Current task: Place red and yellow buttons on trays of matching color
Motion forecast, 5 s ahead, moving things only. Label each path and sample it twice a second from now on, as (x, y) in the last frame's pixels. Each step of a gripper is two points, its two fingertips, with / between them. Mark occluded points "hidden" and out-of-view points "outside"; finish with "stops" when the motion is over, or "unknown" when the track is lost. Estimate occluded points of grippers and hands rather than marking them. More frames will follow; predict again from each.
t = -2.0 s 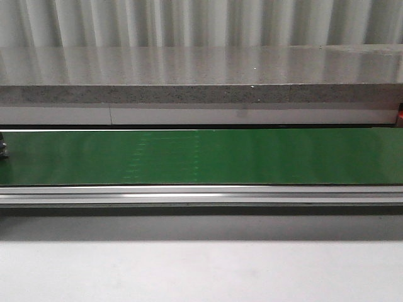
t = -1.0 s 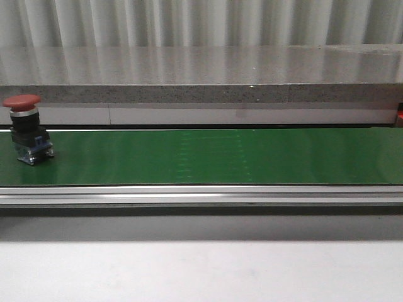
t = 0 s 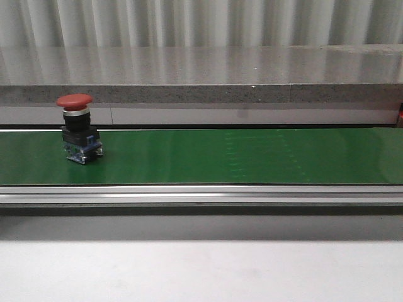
red mushroom push button: (80, 129) (103, 129) (127, 129) (152, 128) (178, 128) (203, 128) (229, 128) (255, 127) (282, 127) (309, 127) (334, 127)
yellow push button with yellow tab: hidden hidden hidden hidden hidden hidden hidden hidden (41, 130) (56, 129) (80, 129)

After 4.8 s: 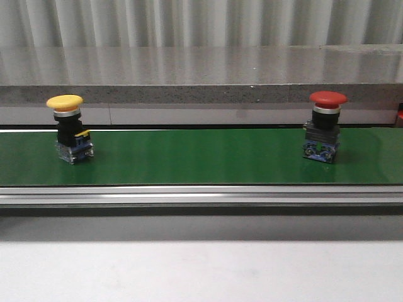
red mushroom push button: (324, 127) (349, 127) (375, 126) (397, 112) hidden hidden hidden hidden hidden hidden hidden
yellow push button with yellow tab: (71, 129) (95, 129) (119, 129) (145, 128) (171, 128) (197, 128) (222, 128) (246, 128) (270, 127) (296, 127) (324, 127)
black robot gripper: outside outside (345, 123)/(402, 117) (384, 104)/(402, 99) outside outside outside outside outside outside (392, 85)/(402, 82)

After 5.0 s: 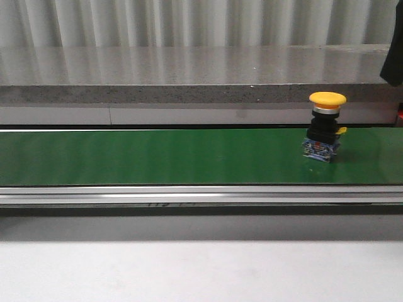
yellow push button with yellow tab: (324, 127) (349, 127) (365, 122) hidden hidden hidden hidden hidden hidden hidden hidden
black robot gripper: (392, 85)/(402, 82) (340, 120)/(385, 114) (350, 124)/(379, 118) outside outside outside outside outside outside outside outside

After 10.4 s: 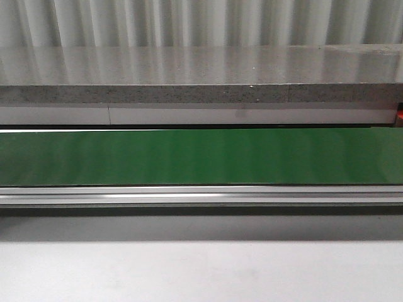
red push button with yellow tab: hidden hidden hidden hidden (8, 145) (23, 136) (42, 131) (67, 131) (92, 131) (116, 130) (141, 130)

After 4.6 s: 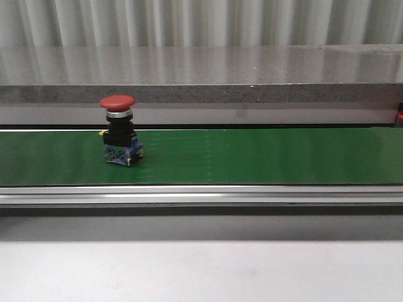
red push button with yellow tab: (121, 130) (146, 130) (171, 130) (196, 130) (221, 130) (246, 130) (272, 129) (298, 129) (323, 129) (375, 71) hidden
yellow mushroom push button: hidden hidden hidden hidden (7, 133) (20, 133) (44, 133) (69, 133) (94, 132) (120, 132) (146, 132)
black robot gripper: outside outside outside outside outside outside outside (378, 83)/(396, 82) (336, 112)/(362, 109) (367, 58)/(381, 56) outside

